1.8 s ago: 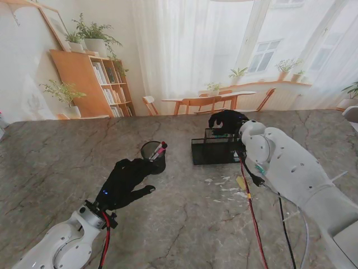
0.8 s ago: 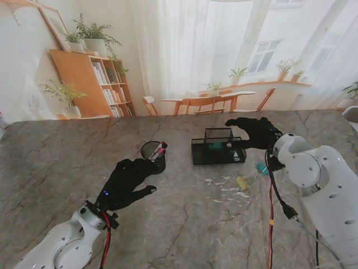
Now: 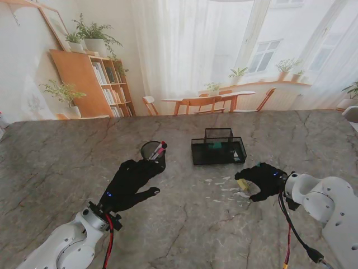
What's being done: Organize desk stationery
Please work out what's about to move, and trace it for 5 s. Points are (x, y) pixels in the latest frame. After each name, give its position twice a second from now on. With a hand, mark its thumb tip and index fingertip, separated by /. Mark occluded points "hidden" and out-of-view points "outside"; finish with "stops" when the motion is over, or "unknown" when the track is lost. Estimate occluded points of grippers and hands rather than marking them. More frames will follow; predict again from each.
yellow binder clip: (243, 183) (243, 183) (243, 182) (242, 182) (243, 183) (243, 182) (241, 174) (230, 148) (221, 124) (213, 126) (212, 128)
right robot hand: (249, 199)/(235, 178) (247, 196)/(231, 175) (244, 189)/(233, 177) (243, 189)/(234, 178) (243, 190)/(237, 177) (241, 190)/(239, 181) (238, 181)/(236, 171) (227, 156)/(226, 144) (217, 131)/(216, 122) (210, 133)/(209, 125) (211, 135)/(208, 128)

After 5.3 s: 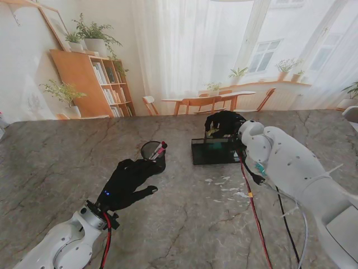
yellow binder clip: (212, 130) (212, 130) (218, 136) (223, 140) stops
left robot hand: (157, 189)/(161, 167) (157, 189)/(161, 167) (157, 189)/(162, 167) (159, 190)/(164, 168) (162, 192)/(166, 170) (165, 193)/(170, 171) (166, 194)/(172, 172) stops
right robot hand: (211, 136)/(207, 130) (212, 135)/(206, 127) (213, 131)/(207, 120) (226, 142)/(221, 124) (247, 162)/(239, 140) (264, 176)/(248, 155) (268, 180)/(252, 162) (268, 180)/(254, 165) (264, 178)/(255, 166) (261, 177)/(253, 165) (260, 178)/(254, 166)

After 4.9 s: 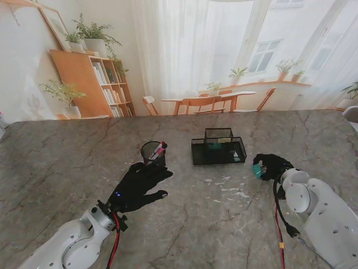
teal binder clip: (258, 170) (256, 175) (248, 161) (238, 142) (229, 131) (220, 126) (217, 126) (216, 130) (212, 135) stops
left robot hand: (167, 194)/(173, 173) (167, 194)/(172, 173) (165, 194)/(171, 172) (164, 193)/(169, 172) stops
right robot hand: (261, 177)/(255, 165) (257, 182)/(252, 169) (249, 169)/(245, 155) (240, 150)/(235, 136) (231, 139)/(226, 125) (221, 134)/(217, 120) (218, 134)/(214, 121) (218, 136)/(213, 122) (216, 134)/(211, 117) (210, 133)/(208, 112) (205, 141)/(200, 115)

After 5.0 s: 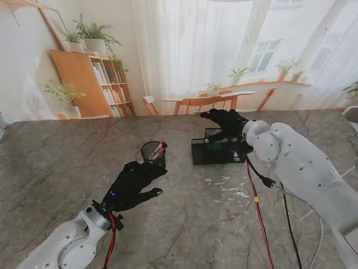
teal binder clip: (216, 145) (216, 145) (217, 148) (218, 152) (220, 157) (233, 168) (254, 178) (271, 187) (277, 192) stops
yellow binder clip: (224, 140) hidden hidden hidden (231, 153) (243, 162) (258, 169) hidden hidden (288, 185) (289, 186)
teal binder clip: (211, 136) (211, 136) (213, 137) (214, 140) (218, 146) (230, 156) (252, 166) (271, 175) (277, 180) stops
black mesh desk organizer: (219, 148) (219, 148) (220, 151) (221, 155) (224, 160) (237, 170) (258, 181) (276, 190) (283, 196) stops
left robot hand: (162, 192)/(167, 171) (161, 192)/(166, 171) (162, 192)/(166, 171) (162, 192)/(167, 171) (163, 192)/(167, 172) (164, 193)/(170, 173) (169, 195)/(175, 175) (175, 197)/(181, 177) stops
right robot hand: (205, 141)/(200, 115) (204, 146)/(197, 123) (212, 147)/(206, 131) (216, 150)/(211, 136) (220, 156)/(214, 141) (233, 167)/(225, 151) (255, 178)/(247, 160) (274, 187)/(264, 168) (280, 193)/(271, 173) (280, 194)/(270, 173) (278, 193)/(267, 173)

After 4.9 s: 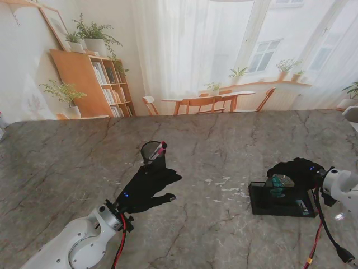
left robot hand: (175, 197)/(182, 177) (175, 197)/(181, 177) (174, 197)/(180, 176) (168, 196)/(174, 173) (162, 194)/(167, 171) (157, 193)/(161, 168) (154, 193)/(158, 168) stops
right robot hand: (279, 194)/(268, 175) (275, 187)/(265, 166) (266, 168)/(259, 149) (235, 168)/(231, 146) (203, 167)/(201, 143) (172, 163)/(172, 135) (150, 160)/(143, 134) (147, 161)/(133, 141) (149, 162)/(133, 146) (152, 164)/(137, 151) (156, 167)/(142, 155)

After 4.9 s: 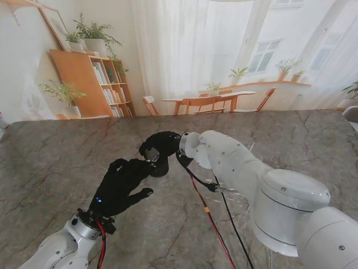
black mesh pen cup with markers: (156, 160) (166, 165) (190, 169) (209, 176) (221, 185) (230, 194) (233, 196) (236, 198) stops
left robot hand: (153, 192)/(156, 167) (153, 192)/(156, 168) (156, 193)/(159, 168) (157, 193)/(161, 169) stops
right robot hand: (154, 165)/(141, 154) (165, 175)/(150, 159) (190, 180)/(175, 163) (213, 189)/(195, 170) (226, 198)/(207, 179) (237, 208)/(215, 188) (240, 210)/(218, 190) (243, 211)/(221, 192) (243, 209)/(220, 192) (238, 205)/(218, 189) (233, 202)/(215, 187)

